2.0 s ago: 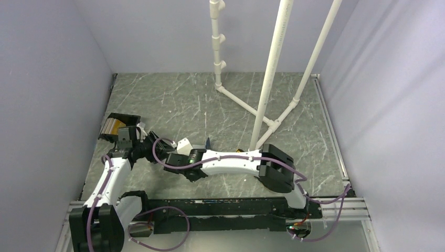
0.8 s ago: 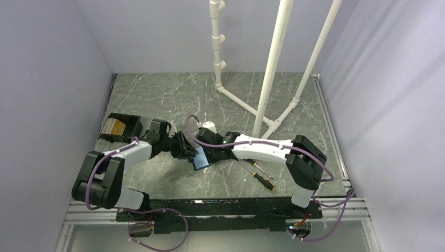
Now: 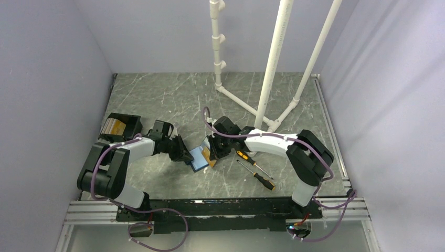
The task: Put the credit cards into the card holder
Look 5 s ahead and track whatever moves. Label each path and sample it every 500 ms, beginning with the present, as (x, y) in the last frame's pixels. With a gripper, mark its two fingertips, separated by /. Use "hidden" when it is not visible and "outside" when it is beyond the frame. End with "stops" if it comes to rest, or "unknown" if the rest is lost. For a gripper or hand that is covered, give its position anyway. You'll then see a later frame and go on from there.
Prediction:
orange credit card: (209, 157) (209, 155) (209, 153) (206, 151) (204, 151) (207, 151) (206, 152) (204, 154) (200, 156) (198, 155) (198, 152)
robot's right gripper: (211, 159)/(211, 159) (210, 157)/(210, 156) (212, 155)/(212, 155) (209, 153)/(209, 153) (206, 154)/(206, 154) (207, 155)/(209, 154) (206, 157)/(214, 154) (205, 158)/(212, 153) (198, 164)/(204, 158) stops

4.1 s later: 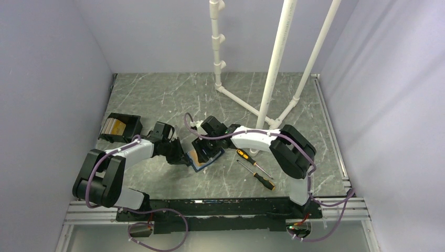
blue card holder: (205, 156) (205, 154) (204, 151) (204, 149) (204, 147) stops
orange credit card: (199, 157) (198, 154) (198, 151) (197, 149) (197, 146) (198, 145) (200, 145) (201, 145) (204, 145) hidden hidden
robot's left gripper: (188, 162)/(188, 162) (188, 162)/(188, 162) (191, 149)/(191, 149) (180, 143)/(191, 140) (186, 145)/(195, 142) (192, 146)/(200, 142) (193, 144)/(202, 141) (194, 146)/(202, 143) (201, 142)/(207, 140) (205, 144)/(211, 141) (205, 145)/(211, 142)
robot's right gripper: (199, 162)/(207, 156) (195, 166)/(205, 155) (195, 166)/(206, 159) (201, 150)/(210, 147) (207, 142)/(208, 141) (214, 148)/(215, 147) (214, 148)/(214, 147) (213, 147)/(214, 147) (213, 148)/(213, 148) (215, 149)/(215, 149) (211, 148)/(215, 147)

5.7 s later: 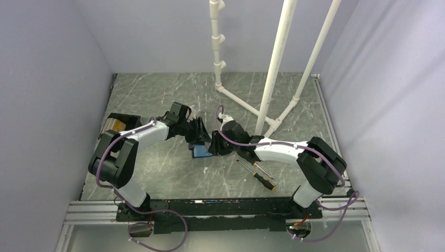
orange credit card: hidden hidden hidden hidden (202, 148) (202, 147) (202, 146) (203, 146) (205, 146) (209, 144) (212, 143)
robot's left gripper: (206, 144)/(212, 141) (207, 142)/(210, 141) (206, 143)/(209, 142) (207, 142)/(209, 141) (208, 140)/(209, 140) (201, 142)/(207, 140) (197, 147)/(203, 145) (195, 147)/(203, 145) (199, 146)/(207, 144) (206, 143)/(213, 140) (210, 140)/(216, 137)

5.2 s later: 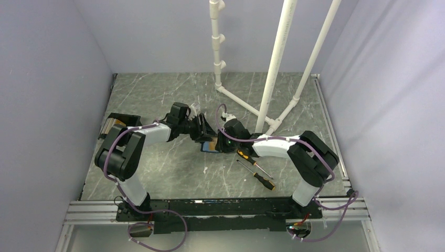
blue card holder: (213, 143) (214, 143) (214, 142) (213, 141) (213, 141) (210, 145) (207, 149) (206, 149) (208, 151) (215, 156) (218, 158)
orange credit card: (213, 143) (213, 142) (212, 140) (211, 139) (213, 139) (209, 142) (205, 145) (205, 147) (206, 150) (209, 154) (211, 155)
robot's left gripper: (212, 139)/(218, 136) (210, 142)/(216, 137) (204, 144)/(211, 140) (204, 144)/(210, 141) (208, 140)/(213, 138) (209, 142)/(209, 142) (201, 150)/(201, 150) (201, 149)/(201, 149) (201, 150)/(201, 150) (201, 152)/(205, 152) (198, 152)/(209, 150)
robot's right gripper: (216, 148)/(219, 147) (219, 147)/(223, 146) (219, 146)/(222, 145) (218, 144)/(219, 144) (218, 144)/(219, 144) (214, 146)/(216, 146) (207, 147)/(214, 146) (202, 135)/(211, 135) (202, 137)/(209, 138) (208, 146)/(212, 146) (211, 149)/(217, 148)

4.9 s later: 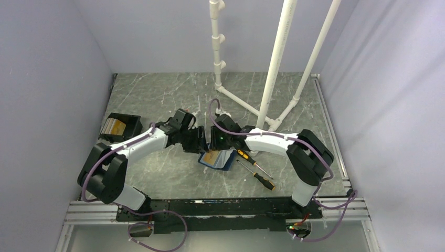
blue card holder: (218, 158) (217, 158) (215, 159) (210, 161) (208, 162) stops
orange credit card: (211, 155) (210, 155) (208, 156) (202, 158) (200, 159) hidden hidden hidden hidden hidden hidden
robot's left gripper: (200, 152)/(208, 150) (204, 150)/(210, 148) (202, 147)/(202, 147) (198, 150)/(198, 150) (197, 150)/(197, 150) (196, 151)/(196, 151) (195, 152)/(195, 152) (194, 153)/(196, 152) (194, 153)/(196, 152) (190, 154)/(203, 150) (196, 154)/(202, 152)
robot's right gripper: (211, 147)/(216, 147) (218, 158)/(220, 158) (209, 157)/(214, 155) (204, 156)/(213, 154) (198, 154)/(208, 152) (194, 156)/(205, 154) (197, 156)/(201, 155) (199, 158)/(203, 157) stops

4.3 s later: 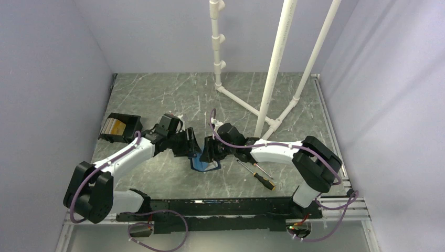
robot's left gripper: (191, 154)/(201, 151) (195, 154)/(203, 152) (195, 154)/(206, 152) (196, 155)/(204, 153) (197, 154)/(203, 153) (197, 154)/(203, 153) (197, 155)/(203, 153) (195, 155)/(204, 153) (195, 156)/(208, 153) (199, 157)/(205, 156) (199, 157)/(204, 156)

